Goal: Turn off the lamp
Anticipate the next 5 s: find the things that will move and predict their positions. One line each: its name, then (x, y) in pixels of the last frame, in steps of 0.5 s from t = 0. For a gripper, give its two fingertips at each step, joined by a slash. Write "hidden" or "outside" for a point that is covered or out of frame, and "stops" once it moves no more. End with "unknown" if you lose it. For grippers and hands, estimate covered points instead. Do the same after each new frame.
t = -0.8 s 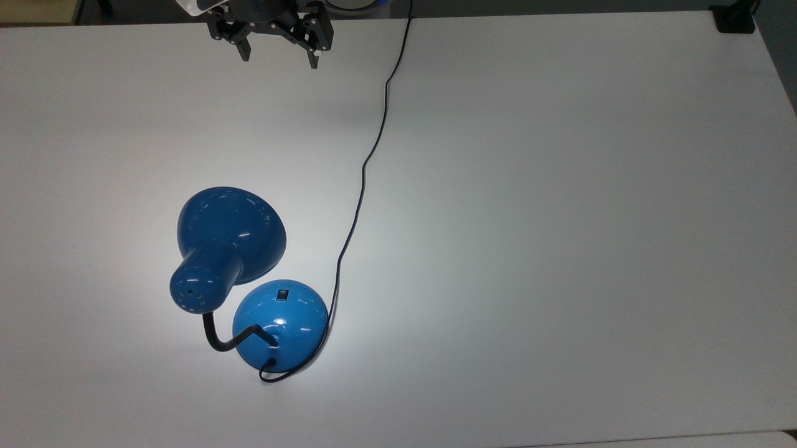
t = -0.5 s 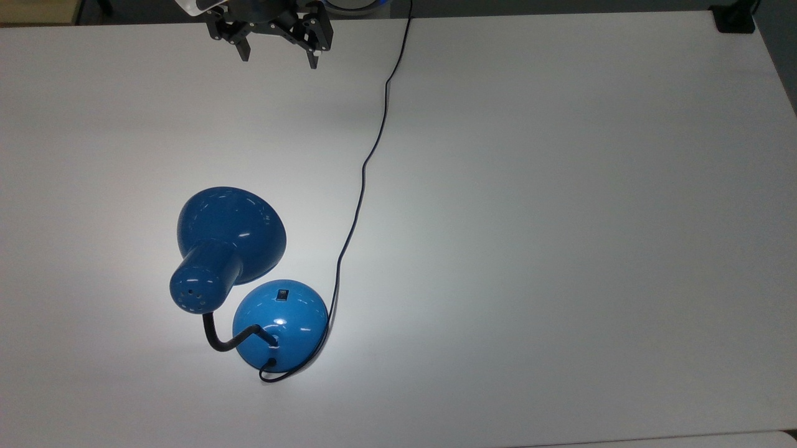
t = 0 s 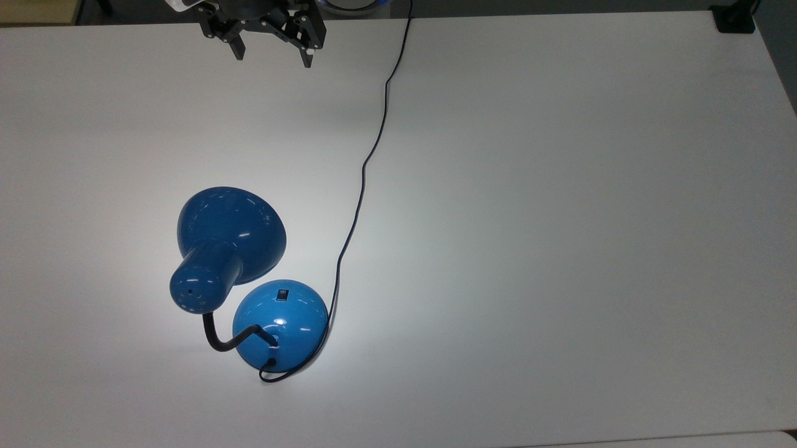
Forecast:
gripper: (246, 56)/(307, 63) (245, 71)/(304, 78) (274, 143)/(277, 143) (269, 236)/(269, 236) (272, 273)/(272, 273) (267, 276)/(268, 276) (270, 277)/(271, 277) (274, 280)/(275, 280) (275, 286)/(275, 286) (281, 288)/(281, 288) (291, 289)/(292, 289)

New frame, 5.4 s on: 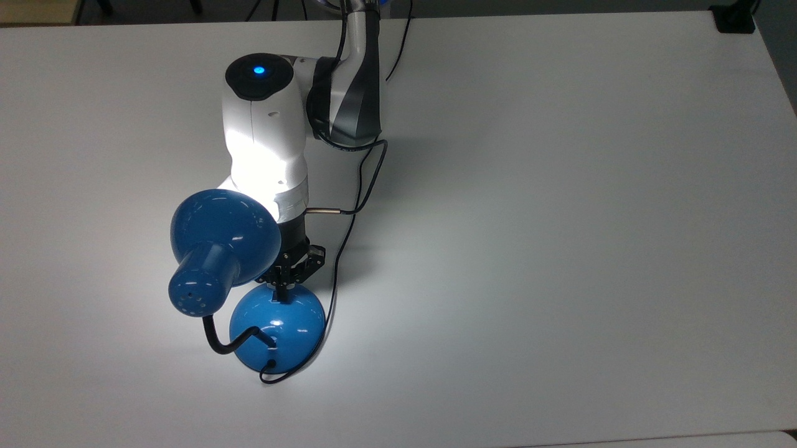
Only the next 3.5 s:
gripper: (284, 297)/(284, 298) (283, 298)/(283, 298) (281, 296)/(282, 296) (283, 291)/(283, 291) (284, 285)/(285, 285) (284, 284)/(284, 284) (280, 238)/(284, 239) (245, 130)/(296, 129)

